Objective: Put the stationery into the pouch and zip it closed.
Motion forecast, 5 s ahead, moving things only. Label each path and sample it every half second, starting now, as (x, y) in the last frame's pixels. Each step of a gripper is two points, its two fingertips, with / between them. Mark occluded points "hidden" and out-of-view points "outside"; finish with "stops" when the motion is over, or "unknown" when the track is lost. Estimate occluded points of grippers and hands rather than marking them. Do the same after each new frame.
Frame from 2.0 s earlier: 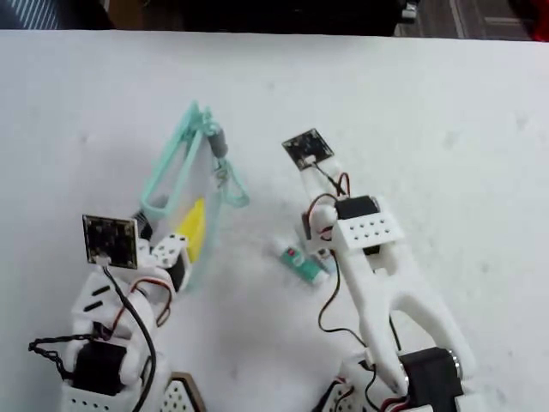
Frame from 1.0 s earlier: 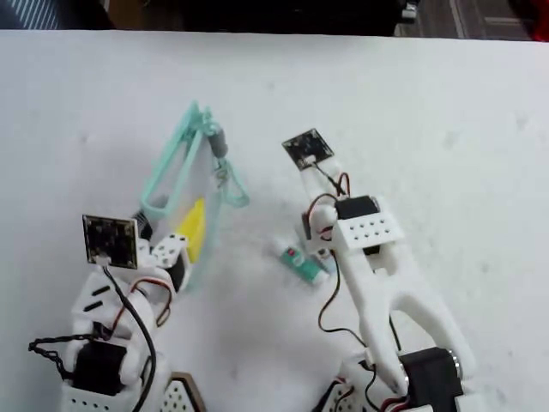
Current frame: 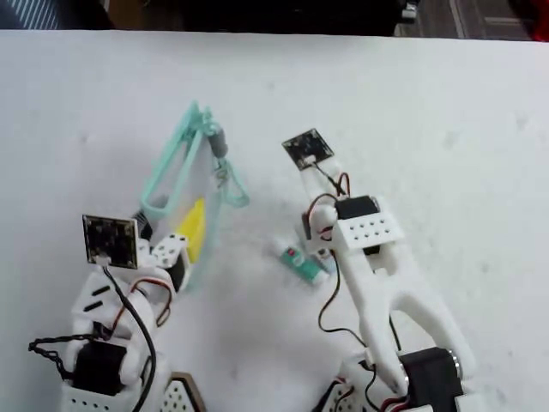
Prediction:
small pale blue eraser: (323, 255) (323, 255) (323, 255) (323, 255) (323, 255) (323, 255) hidden (327, 257) (327, 257) (327, 257) (334, 251)
right gripper: (314, 250)/(339, 239) (314, 250)/(339, 239) (314, 250)/(339, 239) (314, 250)/(339, 239) (314, 251)/(339, 239) (312, 258)/(338, 245) (310, 264)/(334, 251) (316, 259)/(333, 250) (316, 259)/(333, 250) (316, 259)/(333, 250) (323, 254)/(340, 246)

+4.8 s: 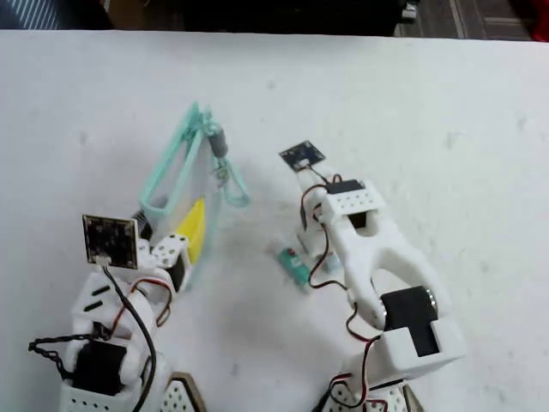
translucent pouch with teal zipper: (186, 194) (193, 193) (203, 191) (203, 191) (205, 191) (207, 191) (208, 191) (211, 191) (214, 192) (208, 191) (207, 190)
small pale blue eraser: (327, 257) (344, 244) hidden (355, 204) (305, 146) (263, 157) (221, 169) (188, 178) hidden hidden hidden
left gripper: (166, 197)/(203, 197) (174, 199)/(210, 202) (183, 202)/(219, 208) (183, 202)/(219, 208) (184, 202)/(220, 207) (187, 203)/(223, 209) (190, 204)/(225, 211) (190, 204)/(226, 212) (184, 202)/(220, 209) (181, 201)/(217, 206) (179, 200)/(215, 206)
right gripper: (316, 259)/(333, 250) (334, 246)/(351, 240) (343, 232)/(361, 227) (344, 204)/(365, 200) (291, 147)/(314, 136) (246, 157)/(267, 143) (201, 167)/(221, 150) (171, 175)/(195, 151) (219, 155)/(261, 120) (282, 146)/(326, 122) (303, 186)/(345, 171)

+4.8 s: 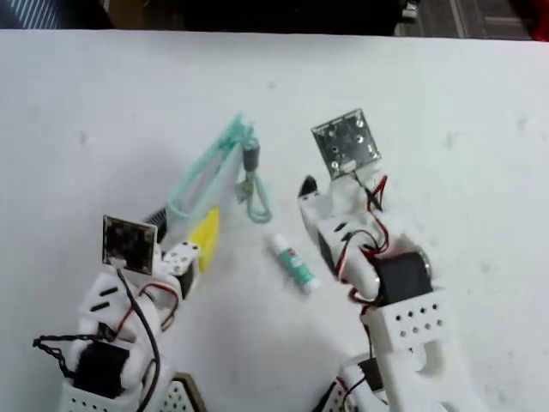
translucent pouch with teal zipper: (208, 191) (204, 189) (190, 188) (165, 186) (154, 185) (154, 185) (169, 186) (196, 187) (210, 188) stops
green and white glue stick: (294, 264) (294, 264) (294, 264) (294, 264) (294, 264) (298, 262) (316, 250) (328, 243) stops
left gripper: (181, 201)/(217, 206) (176, 200)/(213, 205) (162, 197)/(199, 200) (134, 192)/(172, 190) (124, 191)/(161, 185) (123, 191)/(161, 184) (141, 193)/(179, 188) (171, 197)/(209, 199) (184, 199)/(223, 205) stops
right gripper: (309, 176)/(352, 161) (294, 202)/(335, 186) (284, 229)/(321, 211) (280, 258)/(312, 238) (280, 273)/(309, 253) (285, 269)/(306, 255) (305, 252)/(322, 244) (317, 244)/(335, 237) stops

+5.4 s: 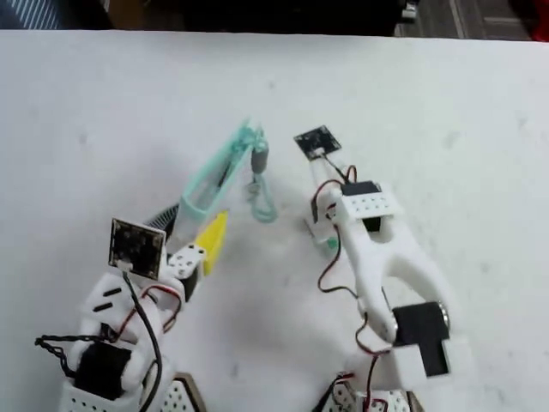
translucent pouch with teal zipper: (218, 191) (235, 199) (244, 204) (233, 197) (209, 190) (201, 188) (197, 187) (199, 188) stops
green and white glue stick: (330, 236) (305, 174) (253, 157) (232, 154) (195, 150) hidden hidden hidden hidden hidden hidden
left gripper: (190, 202)/(227, 211) (206, 207)/(239, 221) (215, 209)/(245, 227) (204, 207)/(236, 221) (192, 205)/(227, 215) (182, 203)/(218, 210) (172, 200)/(209, 205) (174, 200)/(211, 206) (175, 201)/(212, 206) (177, 201)/(214, 207) (180, 202)/(217, 209)
right gripper: (318, 235)/(337, 228) (284, 166)/(311, 151) (225, 153)/(254, 128) (207, 150)/(236, 132) (170, 142)/(198, 125) (168, 142)/(211, 112) (178, 142)/(239, 97) (183, 150)/(240, 115) (189, 158)/(241, 133) (194, 165)/(240, 148) (194, 168)/(230, 155)

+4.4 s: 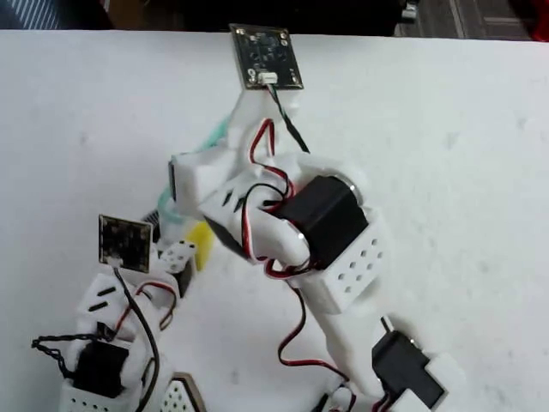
translucent pouch with teal zipper: (202, 189) (202, 189) (202, 189) (202, 189) (236, 187) (258, 183) (260, 194) (270, 204) (276, 208) (283, 240) (276, 249)
left gripper: (177, 201)/(214, 207) (179, 201)/(216, 208) (182, 202)/(219, 210) (184, 203)/(221, 211) (170, 211)/(217, 222) (156, 201)/(206, 204) (158, 197)/(204, 201) (154, 196)/(196, 199) (118, 186)/(162, 184) (134, 179)/(177, 177) (239, 210)/(267, 227)
right gripper: (194, 165)/(242, 147) (194, 167)/(232, 154) (194, 169)/(222, 161) (194, 172)/(212, 167) (233, 159)/(243, 155) (255, 177)/(263, 169) (262, 189)/(268, 179) (270, 199)/(274, 190) (278, 204)/(276, 195) (293, 248)/(292, 238) (279, 267)/(275, 257)

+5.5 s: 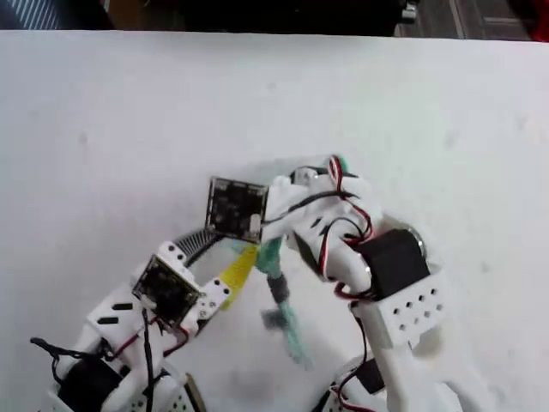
translucent pouch with teal zipper: (283, 206) (272, 190) (254, 196) (251, 194) (264, 193) (275, 225) (280, 230) (285, 221) (281, 201) (275, 179) (274, 172)
left gripper: (228, 229)/(258, 243) (197, 208)/(223, 222) (193, 208)/(218, 219) (211, 218)/(240, 233) (185, 210)/(229, 234) (197, 211)/(237, 247) (213, 219)/(248, 260) (228, 234)/(246, 253) (229, 233)/(240, 239) (224, 217)/(235, 222) (224, 213)/(235, 218)
right gripper: (291, 191)/(292, 178) (287, 180)/(290, 169) (270, 193)/(274, 183) (271, 188)/(276, 178) (279, 184)/(283, 173) (279, 204)/(280, 193) (279, 216)/(279, 203) (282, 214)/(283, 195) (274, 198)/(287, 158) (263, 180)/(303, 124) (264, 208)/(300, 172)

